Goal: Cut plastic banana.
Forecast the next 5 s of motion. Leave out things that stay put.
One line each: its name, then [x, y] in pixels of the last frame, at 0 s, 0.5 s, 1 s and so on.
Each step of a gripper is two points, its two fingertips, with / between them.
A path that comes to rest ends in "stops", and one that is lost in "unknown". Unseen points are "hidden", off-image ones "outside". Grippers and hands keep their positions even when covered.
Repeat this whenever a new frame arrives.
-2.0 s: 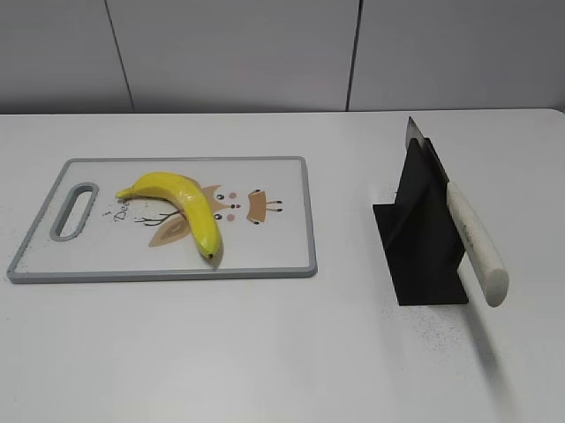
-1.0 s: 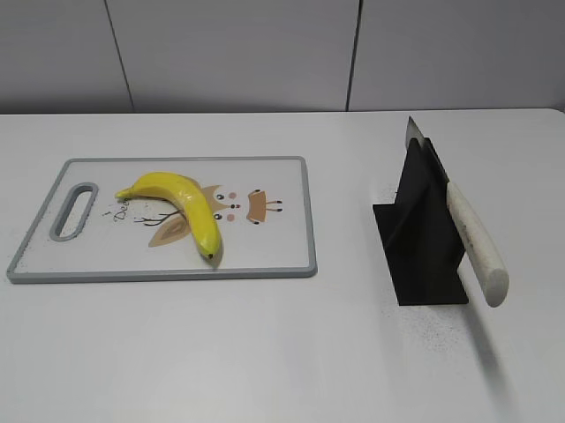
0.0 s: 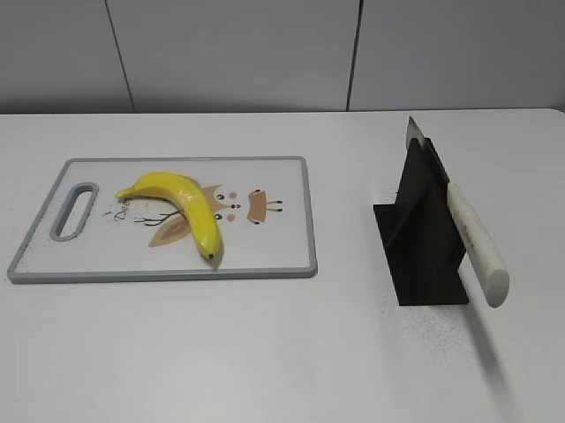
white-handled knife: [453, 208] [453, 208] [453, 208] [453, 208] [453, 208] [452, 209] [455, 205] [468, 189] [482, 161] [482, 81] [406, 32]
robot's right gripper: outside outside outside [486, 243]/[545, 246] [466, 277]/[521, 275] [468, 288]/[488, 288] [465, 287]/[485, 288] [484, 244]/[504, 245] [503, 209]/[524, 210] [513, 123]/[533, 122] [483, 51]/[496, 42]

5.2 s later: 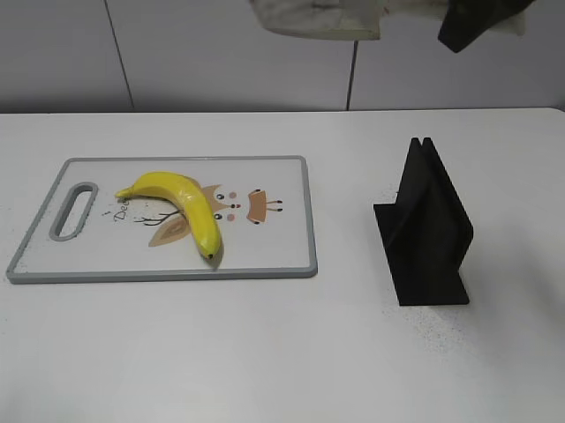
white-handled knife: [375, 12] [260, 79] [200, 101] [190, 102] [188, 106] [196, 133] [207, 162] [214, 171] [215, 153] [216, 129] [212, 85]
robot's left gripper: outside outside [77, 46]/[75, 93] [94, 91]/[90, 131] [95, 113]/[95, 116] [107, 121]/[107, 122] [119, 137]/[119, 139] [153, 192]/[154, 195] [152, 189]/[152, 191] [137, 146]/[137, 147] [125, 78]/[132, 118]
robot's right gripper: [449, 42]/[459, 31] [365, 81]/[366, 69] [299, 96]/[297, 85] [301, 107]/[299, 96] [294, 113]/[292, 103] [307, 128]/[306, 118] [312, 152]/[312, 143] [317, 212]/[318, 202] [318, 192]/[319, 182] [310, 131]/[311, 118] [305, 101]/[307, 89]

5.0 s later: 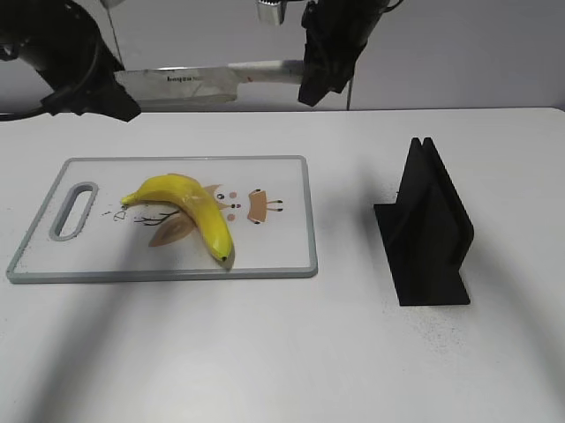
white-handled knife: [212, 81] [214, 70] [276, 59] [338, 48] [416, 65] [471, 114] [492, 147] [494, 146] [488, 145] [483, 147] [473, 164]
robot's left gripper: [126, 72]/[135, 117] outside outside outside outside outside stops
robot's right gripper: [304, 101]/[306, 89] [300, 96]/[302, 87] [319, 42]/[328, 36] [371, 74]/[384, 70] [456, 125]/[472, 122] [523, 195]/[541, 193] [536, 235]/[555, 235] [530, 233]/[549, 234] [513, 236]/[532, 236] [504, 228]/[522, 228] [491, 243]/[509, 243]

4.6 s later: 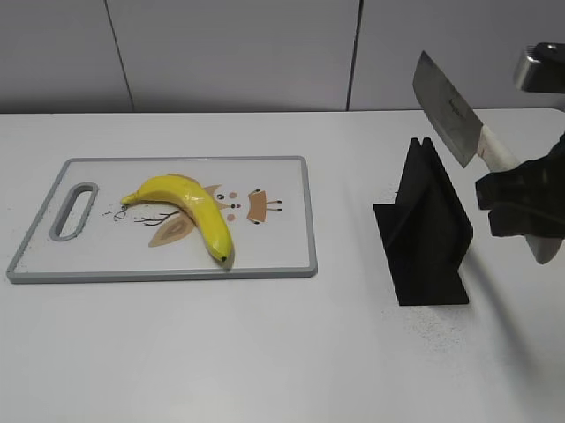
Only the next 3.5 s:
white-handled knife: [481, 148] [469, 170] [461, 189] [457, 196] [453, 203] stops
robot's right gripper: [503, 226]/[521, 226] [490, 242]/[507, 242] [481, 257]/[498, 257] [445, 260]/[512, 261] [487, 200]/[553, 190] outside outside outside

